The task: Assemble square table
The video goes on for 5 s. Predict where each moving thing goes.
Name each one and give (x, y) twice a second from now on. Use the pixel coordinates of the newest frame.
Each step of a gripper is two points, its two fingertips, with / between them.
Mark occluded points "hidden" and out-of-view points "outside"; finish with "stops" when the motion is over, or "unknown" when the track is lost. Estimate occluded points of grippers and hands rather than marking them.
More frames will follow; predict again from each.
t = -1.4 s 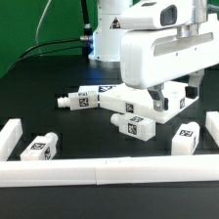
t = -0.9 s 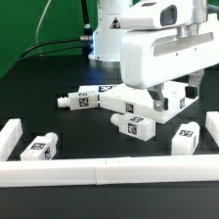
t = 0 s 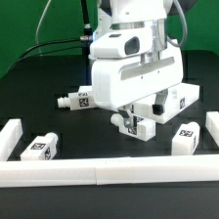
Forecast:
white table leg: (134, 126) (117, 115) (101, 103) (84, 91) (67, 91) (51, 91) (41, 94) (41, 100) stops
gripper: (133, 127)/(155, 116) (130, 135)/(149, 125) (105, 117)/(115, 113) (82, 96)/(94, 92) (49, 84)/(63, 82) (50, 85)/(63, 84) (33, 99)/(45, 97) (27, 104)/(49, 100) (44, 88)/(78, 83) (76, 91)/(112, 87) (109, 94)/(148, 93)

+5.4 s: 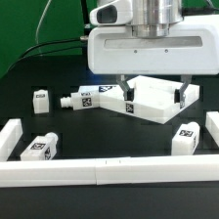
white table leg: (186, 140) (186, 140) (186, 140) (187, 125) (188, 110) (199, 94) (207, 89) (211, 97) (213, 104) stops
gripper: (133, 100)/(173, 101) (150, 115)/(191, 117) (162, 134)/(203, 138) (167, 140)/(199, 143) (176, 118)/(193, 119) (193, 91)/(210, 91) (203, 88)/(217, 89) (203, 97)/(217, 98) (204, 105)/outside (197, 85)/outside (177, 95)/(211, 89)

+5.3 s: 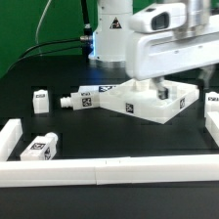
white square tabletop: (150, 99) (150, 99) (150, 99) (150, 99) (150, 99) (150, 99) (151, 98) (160, 92) (163, 87) (140, 87) (139, 96)
gripper: (173, 96)/(205, 89) (135, 97)/(161, 89) (129, 101)/(154, 92) (125, 104)/(150, 95) (117, 116)/(138, 105) (118, 116)/(135, 107) (126, 111)/(127, 111) (122, 108)/(124, 107) (130, 91)/(132, 90) (116, 91)/(118, 91) (85, 93)/(87, 93)

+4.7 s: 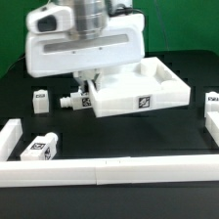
white square tabletop: (131, 87) (145, 101) (158, 108) (167, 123) (171, 134) (171, 136) stops
gripper: (91, 91)/(93, 90) (85, 94)/(87, 94) (110, 107)/(113, 107) (116, 123)/(119, 123) (121, 137)/(123, 137) (121, 137)/(123, 137) (120, 139)/(123, 139) (109, 128)/(142, 127) (128, 111)/(166, 112) (163, 91)/(200, 92) (166, 89)/(202, 91)

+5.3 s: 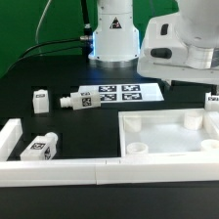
white table leg: (213, 105) (213, 105) (213, 105) (213, 105) (213, 105) (213, 105) (207, 92) (201, 73) (208, 74) (214, 75) (215, 77)
gripper: (175, 89)/(210, 93) (182, 85)/(217, 90) (187, 80)/outside (205, 96)/outside (200, 101)/outside (200, 105)/outside (202, 97)/(216, 100) (190, 69)/(207, 70) (198, 71)/(217, 70) (210, 67)/outside (203, 59)/outside

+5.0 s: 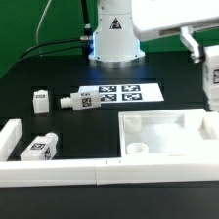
white table leg: (215, 77) (212, 92) (208, 108) (211, 115) (214, 117) (212, 121) (212, 123) stops
gripper: (203, 59)/outside (209, 68)/outside (193, 93)/(213, 92) (206, 95)/outside (209, 97)/outside (202, 103)/outside (205, 107)/outside (193, 112)/outside (206, 112)/outside (192, 118)/outside (203, 116)/outside

